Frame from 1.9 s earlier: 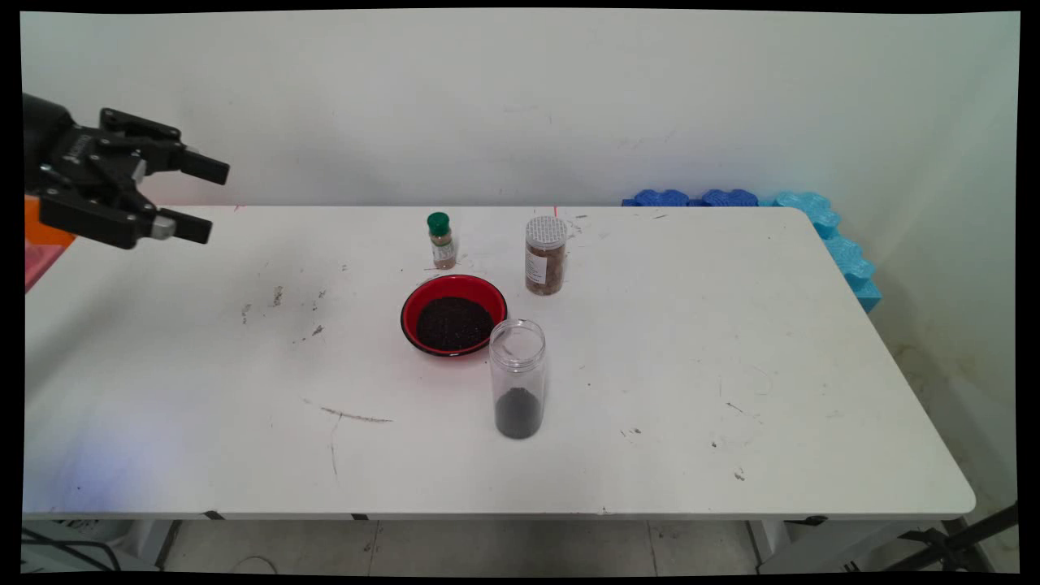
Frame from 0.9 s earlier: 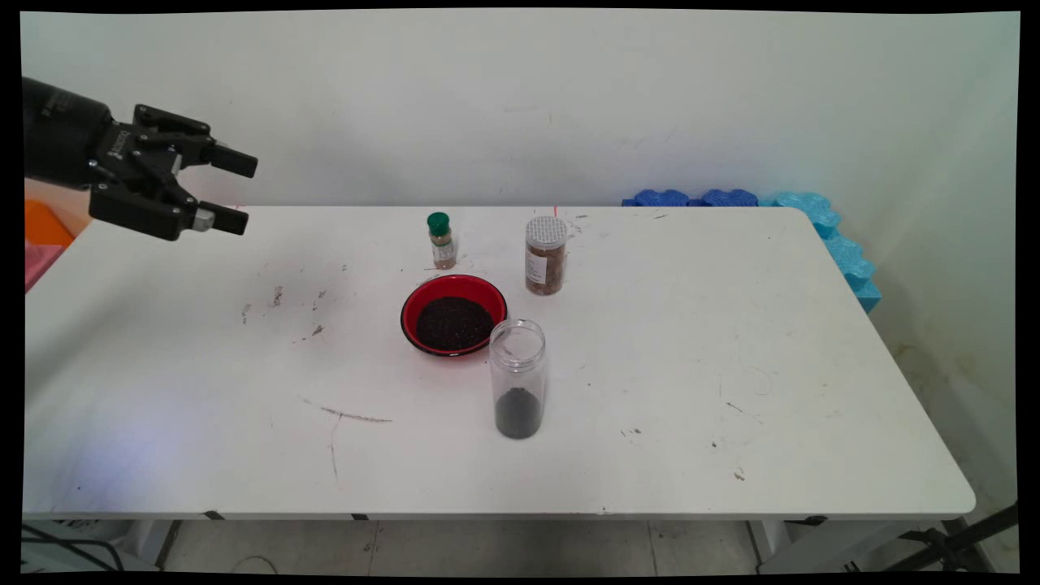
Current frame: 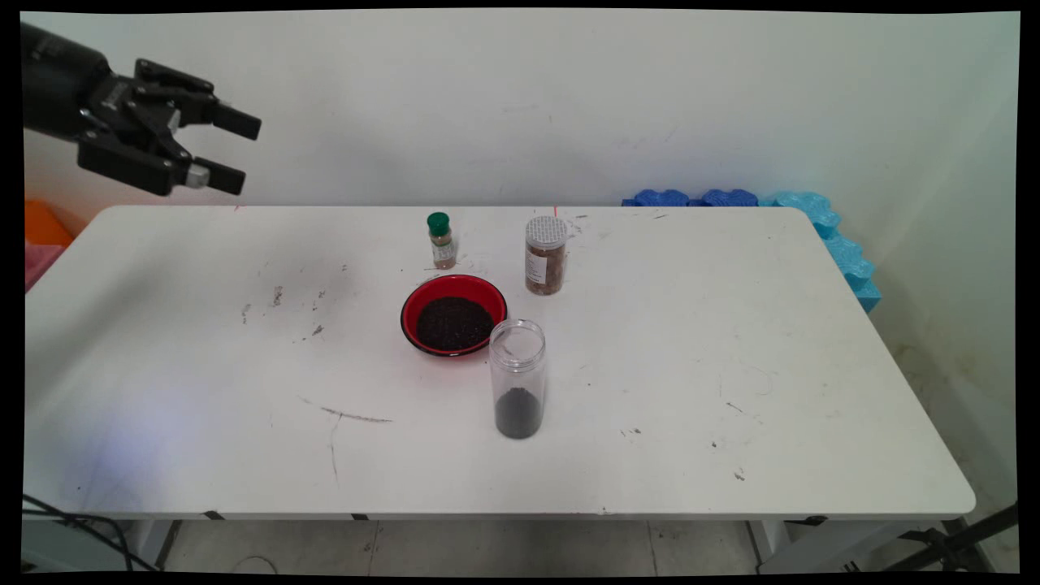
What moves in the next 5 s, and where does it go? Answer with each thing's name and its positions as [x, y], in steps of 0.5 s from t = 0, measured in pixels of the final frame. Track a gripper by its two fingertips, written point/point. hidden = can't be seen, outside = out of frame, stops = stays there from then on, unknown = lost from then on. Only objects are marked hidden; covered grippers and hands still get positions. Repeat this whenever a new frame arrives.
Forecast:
black two-finger gripper: [258, 128]/[242, 184] [255, 131]/[222, 185] [284, 177]/[252, 231] [335, 224]/[312, 281] [389, 271]/[376, 331] [437, 310]/[433, 372] [459, 319]/[461, 381] [482, 327]/[489, 390] [500, 332]/[509, 395] [512, 334]/[520, 397] [523, 336]/[530, 398]

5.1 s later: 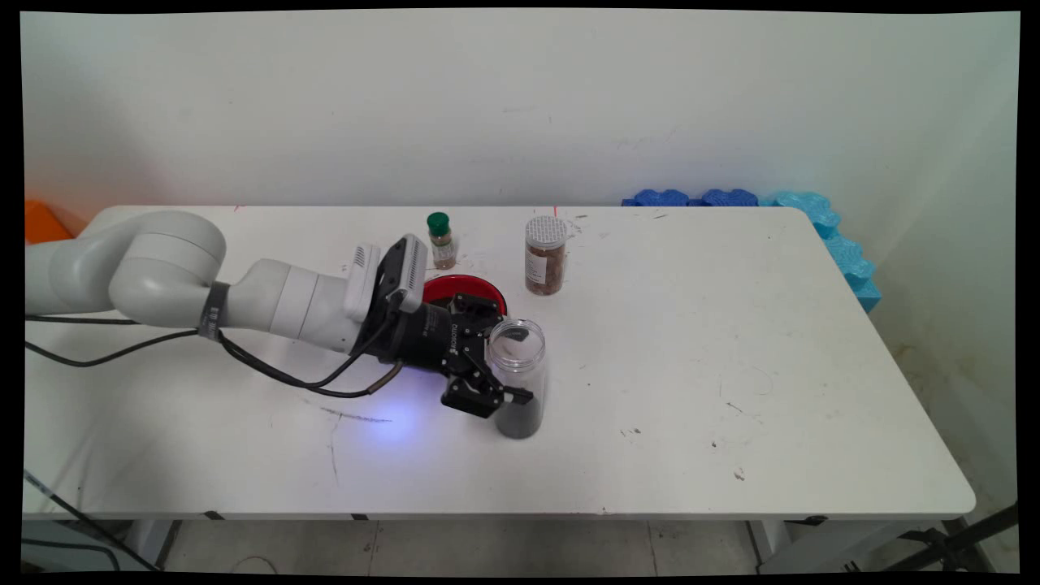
clear plastic jar: [518, 379] [514, 376] [488, 363] [460, 332] [432, 299] [407, 271] [392, 261] [390, 265] [398, 274] [408, 283] [416, 294]
black two-finger gripper: [526, 336]/[533, 398] [528, 347]/[530, 392] [500, 328]/[503, 379] [475, 298]/[474, 341] [450, 266]/[444, 300] [427, 240]/[419, 263] [411, 235]/[409, 244] [402, 251]/[410, 241] [404, 265]/[419, 242] [409, 276]/[429, 244] [412, 289]/[435, 250]

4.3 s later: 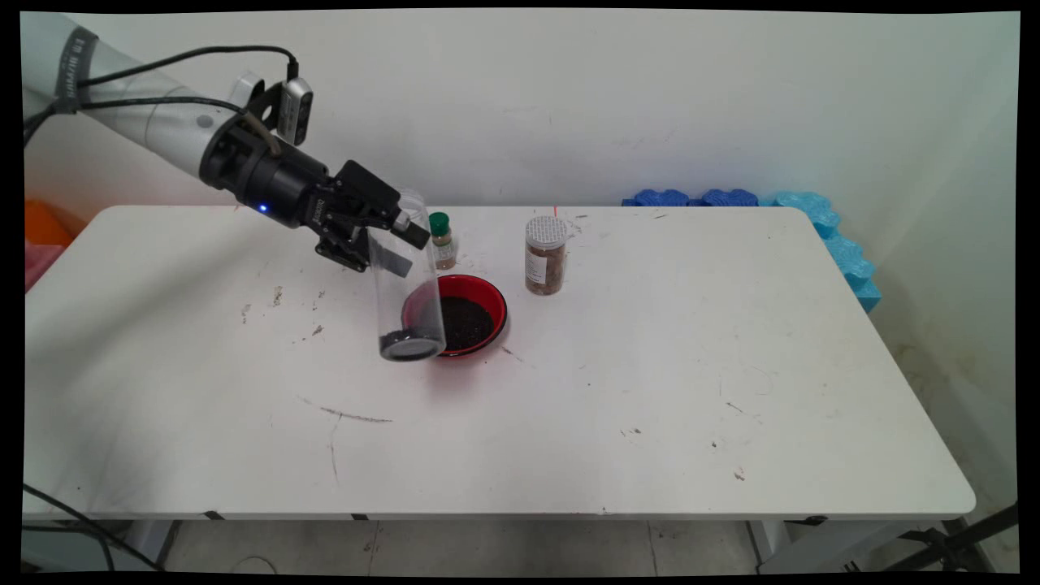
clear plastic jar: [405, 278] [412, 289] [421, 297] [435, 295] [448, 289] [455, 277] [463, 265] [469, 259] [475, 254] [483, 243] [488, 234]
black two-finger gripper: [408, 270]/[426, 240] [411, 283]/[432, 247] [415, 294]/[440, 253] [423, 300]/[452, 256] [432, 302]/[462, 256] [441, 299]/[468, 248] [451, 297]/[474, 241] [457, 293]/[480, 238] [462, 287]/[486, 234] [468, 274]/[491, 224] [474, 269]/[494, 219]

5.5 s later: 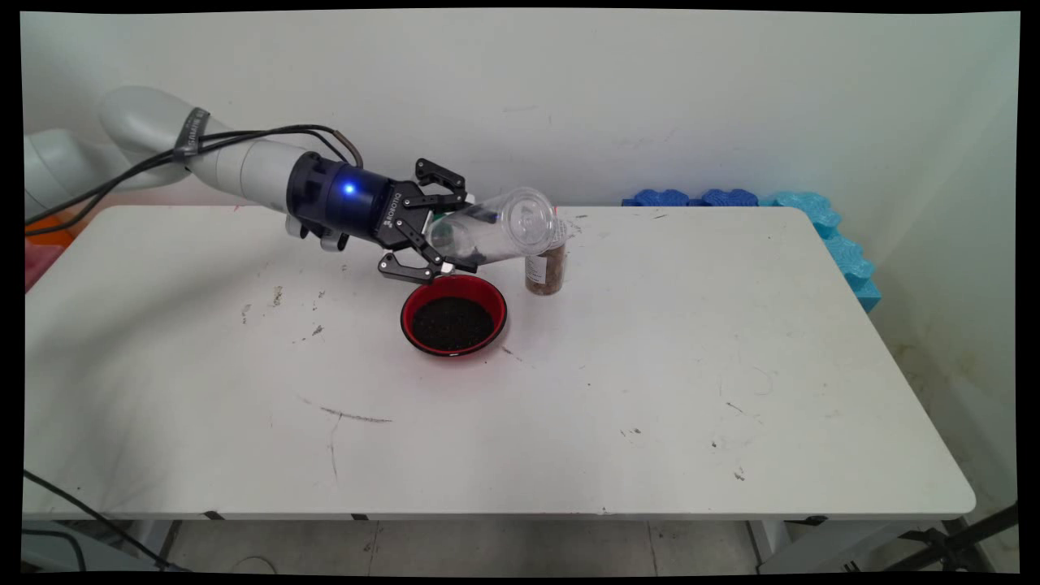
clear plastic jar: [491, 228] [493, 224] [494, 220] [496, 216] [498, 212] [499, 208] [502, 200] [504, 194] [501, 193] [497, 209] [493, 226]
black two-finger gripper: [476, 268]/[496, 218] [478, 266]/[495, 216] [479, 264]/[495, 214] [480, 261]/[494, 213] [482, 258]/[495, 210] [485, 254]/[496, 207] [488, 246]/[497, 201] [489, 241]/[497, 195] [488, 240]/[496, 194] [485, 249]/[495, 198] [482, 259]/[494, 204]

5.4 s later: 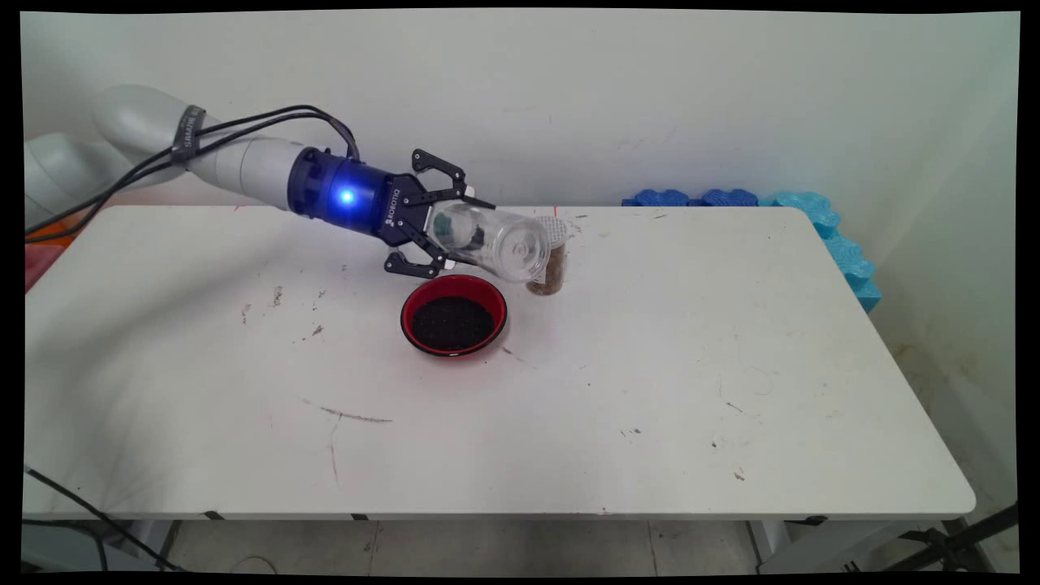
clear plastic jar: [489, 240] [478, 270] [470, 280] [463, 277] [459, 268] [460, 254] [480, 228] [498, 242] [513, 279] [524, 319] [525, 352]
black two-finger gripper: [479, 267]/[494, 208] [472, 274]/[490, 229] [471, 274]/[486, 241] [469, 267]/[482, 242] [469, 254]/[479, 238] [477, 232]/[478, 234] [499, 197]/[496, 221] [518, 209]/[514, 249] [531, 242]/[528, 294] [541, 282]/[538, 340] [544, 320]/[539, 371]

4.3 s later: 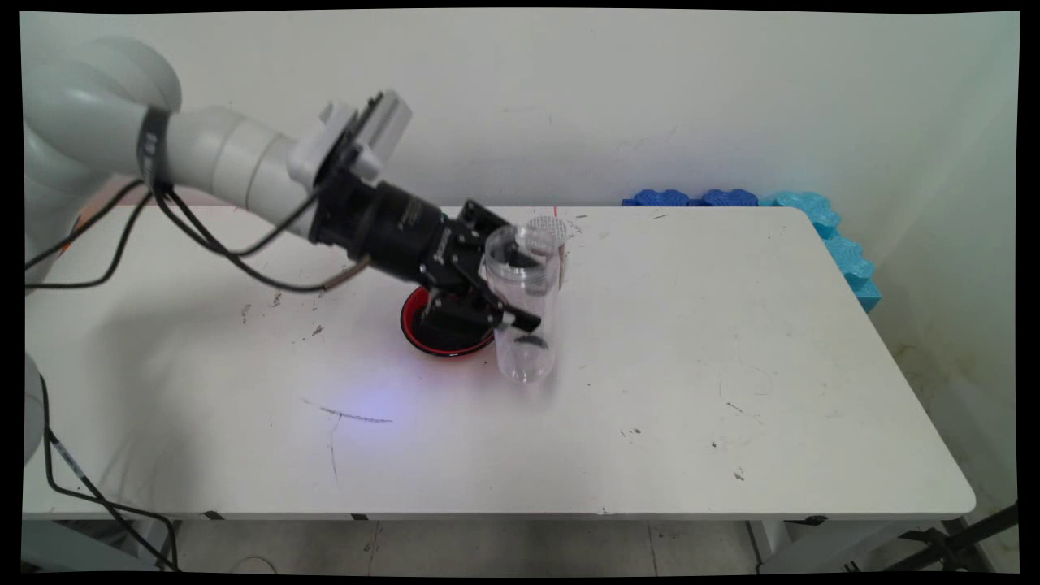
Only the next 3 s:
clear plastic jar: [523, 304] [525, 347] [525, 362] [520, 371] [517, 374] stops
black two-finger gripper: [540, 265]/[538, 325] [544, 315]/[538, 367] [543, 332]/[540, 380] [538, 340]/[536, 387] [533, 343]/[531, 388] stops

